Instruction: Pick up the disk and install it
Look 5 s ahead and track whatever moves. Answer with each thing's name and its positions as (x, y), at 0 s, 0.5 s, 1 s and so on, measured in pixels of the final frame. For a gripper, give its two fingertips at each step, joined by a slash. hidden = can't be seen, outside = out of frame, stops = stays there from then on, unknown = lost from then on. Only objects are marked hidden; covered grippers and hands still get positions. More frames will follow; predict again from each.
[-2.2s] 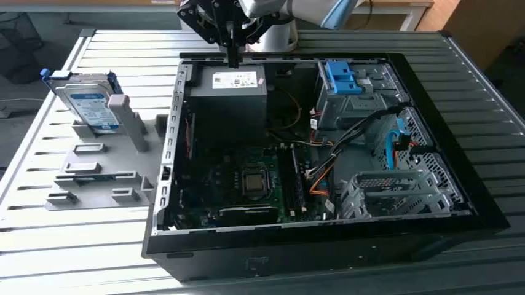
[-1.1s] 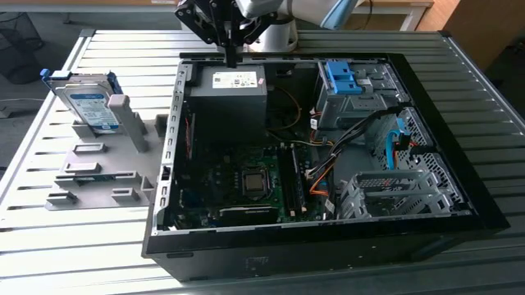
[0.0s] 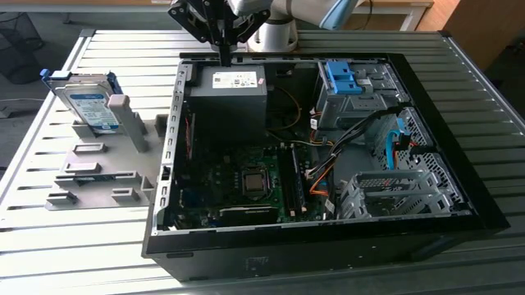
black robot gripper: (223, 66)/(228, 66) (222, 66)/(227, 66) (222, 66)/(227, 66) (220, 66)/(225, 66) (219, 66)/(224, 66) (217, 66)/(222, 66) (216, 66)/(221, 66) (215, 66)/(220, 66) stops

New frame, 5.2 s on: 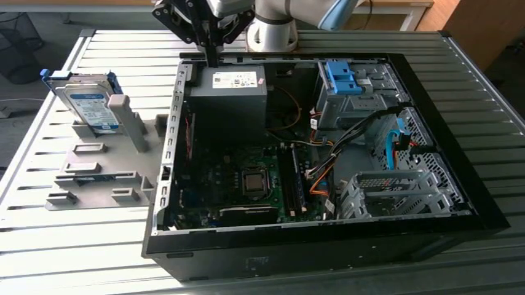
black robot gripper: (211, 66)/(216, 66) (209, 67)/(214, 67) (207, 67)/(212, 67) (206, 67)/(211, 67) (204, 67)/(209, 67) (202, 68)/(207, 68) (200, 68)/(205, 68) (198, 68)/(203, 68) (196, 68)/(201, 68) (194, 68)/(199, 68) (191, 68)/(196, 68)

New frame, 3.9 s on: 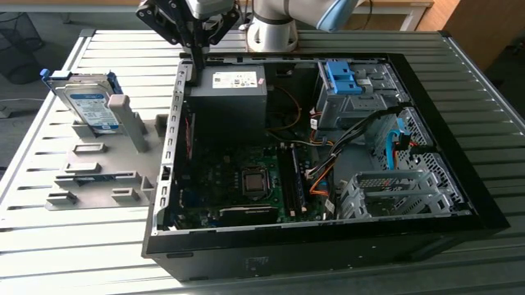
black robot gripper: (197, 68)/(202, 68) (194, 68)/(199, 68) (192, 68)/(197, 68) (189, 68)/(194, 68) (186, 68)/(191, 68) (183, 68)/(187, 68) (180, 68)/(185, 68) (177, 68)/(182, 68) (174, 68)/(179, 68) (172, 68)/(176, 68) (169, 68)/(173, 68)

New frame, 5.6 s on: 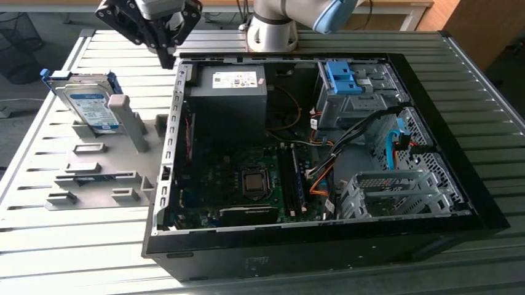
black robot gripper: (165, 68)/(170, 69) (162, 68)/(167, 69) (159, 68)/(164, 69) (156, 68)/(161, 69) (153, 68)/(158, 69) (150, 68)/(155, 69) (147, 69)/(152, 69) (145, 69)/(150, 69) (142, 68)/(147, 68) (140, 68)/(145, 68) (137, 67)/(142, 68)

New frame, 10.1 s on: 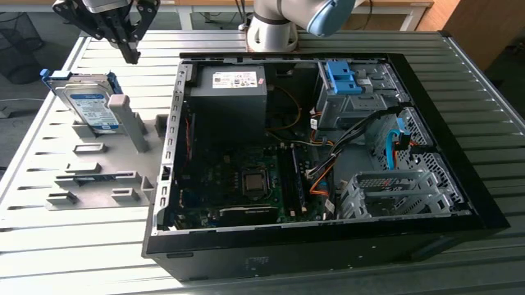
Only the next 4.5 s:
black robot gripper: (129, 62)/(135, 63) (128, 62)/(134, 63) (127, 62)/(133, 63) (120, 60)/(125, 61) (111, 59)/(117, 59) (104, 58)/(110, 58) (98, 57)/(104, 57) stops

